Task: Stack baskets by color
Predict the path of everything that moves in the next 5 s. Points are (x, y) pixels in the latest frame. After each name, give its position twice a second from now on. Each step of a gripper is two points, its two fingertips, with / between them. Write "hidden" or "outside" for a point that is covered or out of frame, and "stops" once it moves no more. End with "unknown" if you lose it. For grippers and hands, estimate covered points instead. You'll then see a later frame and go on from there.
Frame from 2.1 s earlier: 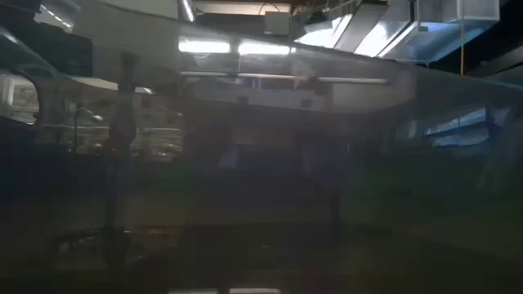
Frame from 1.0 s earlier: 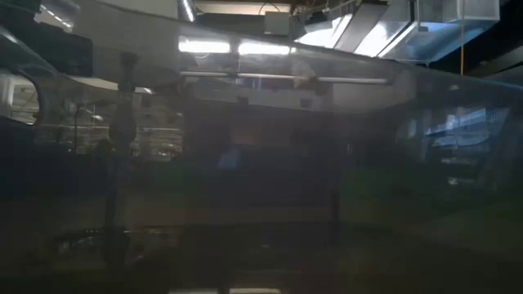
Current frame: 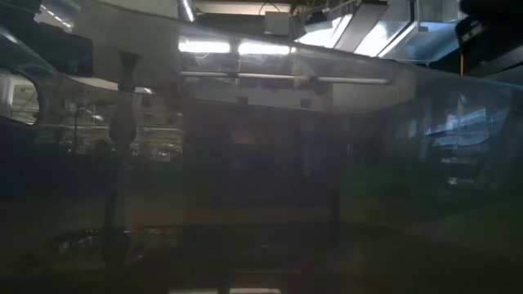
translucent grey plastic bin: (261, 176) (261, 176) (261, 176) (261, 176) (261, 176) (261, 176) (261, 176) (264, 145) (268, 93) (273, 41) (265, 75)
robot's left gripper: (80, 47)/(80, 47) (80, 47)/(80, 47) (80, 47)/(80, 47) (100, 18)/(100, 18) (111, 14)/(111, 14) (114, 6)/(114, 6) stops
robot's right gripper: (459, 3)/(458, 3) (439, 8)/(439, 8) (390, 14)/(390, 26) (355, 26)/(352, 39) (356, 83)/(342, 87) (333, 40)/(317, 60) (331, 89)/(315, 106) (329, 152)/(315, 160) (314, 130)/(313, 130) (294, 53)/(293, 53) (277, 90)/(277, 90)

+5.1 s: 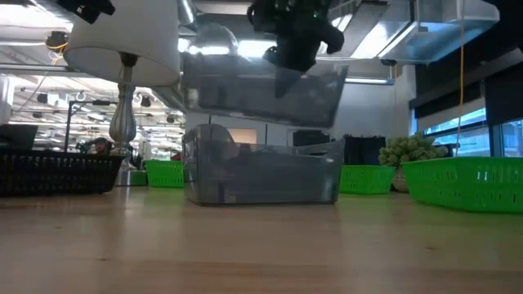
translucent grey plastic bin: (263, 86) (268, 91) (273, 96) (276, 98) (275, 114) (275, 133) (279, 153) stops
translucent grey plastic bin: (263, 169) (269, 169) (274, 169) stops
robot's left gripper: (115, 7)/(115, 6) (115, 6)/(115, 6) (115, 6)/(115, 6) (115, 6)/(115, 6) (115, 6)/(115, 6) (115, 6)/(115, 6) (115, 6)/(115, 6) (114, 5)/(114, 5) (115, 4)/(115, 4) (119, 6)/(119, 6) (126, 8)/(126, 8)
robot's right gripper: (277, 97)/(277, 97) (277, 118)/(277, 118) (285, 104)/(285, 104) (288, 106)/(288, 106) (292, 113)/(292, 113) (289, 121)/(288, 121) (288, 120)/(286, 121) (296, 39)/(296, 39) outside outside outside

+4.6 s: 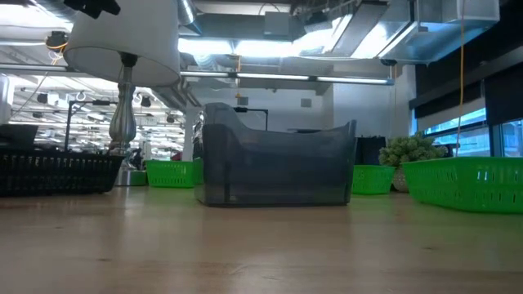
translucent grey plastic bin: (279, 154) (279, 154) (279, 154) (279, 154) (279, 154) (279, 154) (295, 153) (309, 153) (320, 153) stops
translucent grey plastic bin: (276, 169) (276, 169) (276, 169) (276, 169) (276, 169) (276, 169) (294, 169) (308, 169) (319, 169) stops
translucent grey plastic bin: hidden hidden hidden hidden (516, 98) (421, 51) (354, 79) (317, 98) (324, 101) (324, 119) (322, 136)
robot's left gripper: (120, 6)/(120, 6) (128, 10)/(128, 10) (130, 11)/(130, 11) (132, 6)/(132, 6) (132, 6)/(132, 6) (133, 7)/(133, 7) (134, 8)/(134, 8) (136, 9)/(136, 9) (137, 9)/(137, 9) (136, 9)/(136, 9) outside
robot's right gripper: outside outside outside outside outside (336, 41)/(336, 41) (258, 47)/(258, 47) (278, 85)/(278, 85) (279, 87)/(277, 88) (279, 88)/(279, 88) (279, 32)/(278, 32)

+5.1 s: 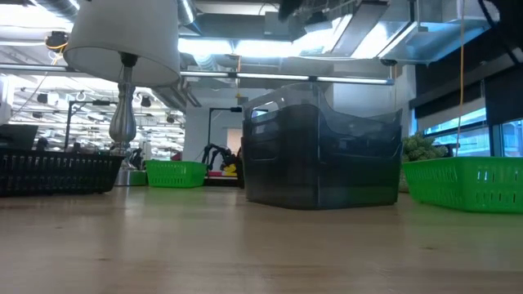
black slotted basket: hidden hidden hidden hidden hidden hidden hidden hidden hidden (8, 47) (47, 96)
robot's left gripper: outside outside outside outside outside outside outside outside outside (25, 61)/(25, 61) (99, 91)/(99, 91)
robot's right gripper: (283, 15)/(283, 15) outside outside stops

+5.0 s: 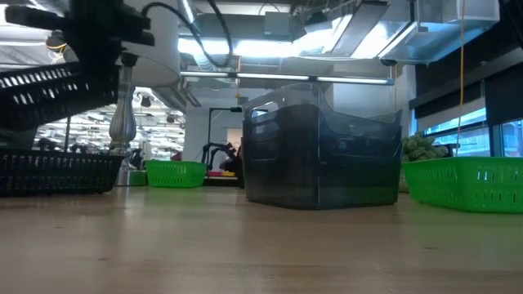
black slotted basket: (51, 172) (51, 172) (51, 172) (50, 172) (45, 173) (39, 173) (37, 174) stops
black slotted basket: (47, 96) (46, 102) (45, 108) (43, 117) (37, 122) (37, 118) (44, 118) (45, 98) (39, 103) (39, 120) (37, 150)
robot's left gripper: (99, 91)/(99, 91) (96, 105)/(96, 105) (102, 109)/(102, 109) (101, 110)/(101, 110) (95, 131)/(95, 131) (99, 131)/(99, 131) (106, 131)/(100, 130) (92, 125)/(92, 125) (61, 112)/(61, 112) (65, 117)/(64, 117) (63, 118)/(59, 115)

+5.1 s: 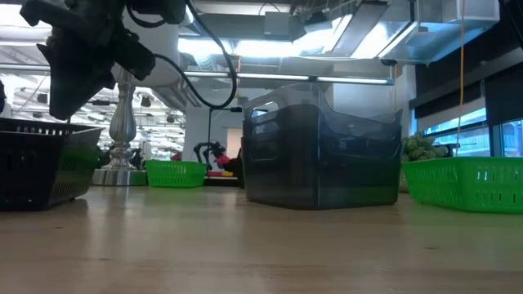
black slotted basket: (273, 174) (273, 174) (273, 174) (273, 174) (273, 174) (273, 174) (273, 174) (273, 174) (273, 174) (271, 171) (263, 161)
robot's left gripper: (63, 118)/(59, 115) (86, 99)/(85, 97) (104, 61)/(106, 57) (107, 49)/(109, 45) (111, 48)/(112, 45) (116, 48)/(117, 45) stops
robot's right gripper: outside outside (275, 12)/(275, 12) (259, 52)/(260, 54) (259, 109)/(260, 110) (270, 146)/(269, 147) (275, 160)/(274, 161) (277, 165)/(276, 165) (281, 176)/(280, 177) (281, 180)/(281, 180) (273, 153)/(273, 153)

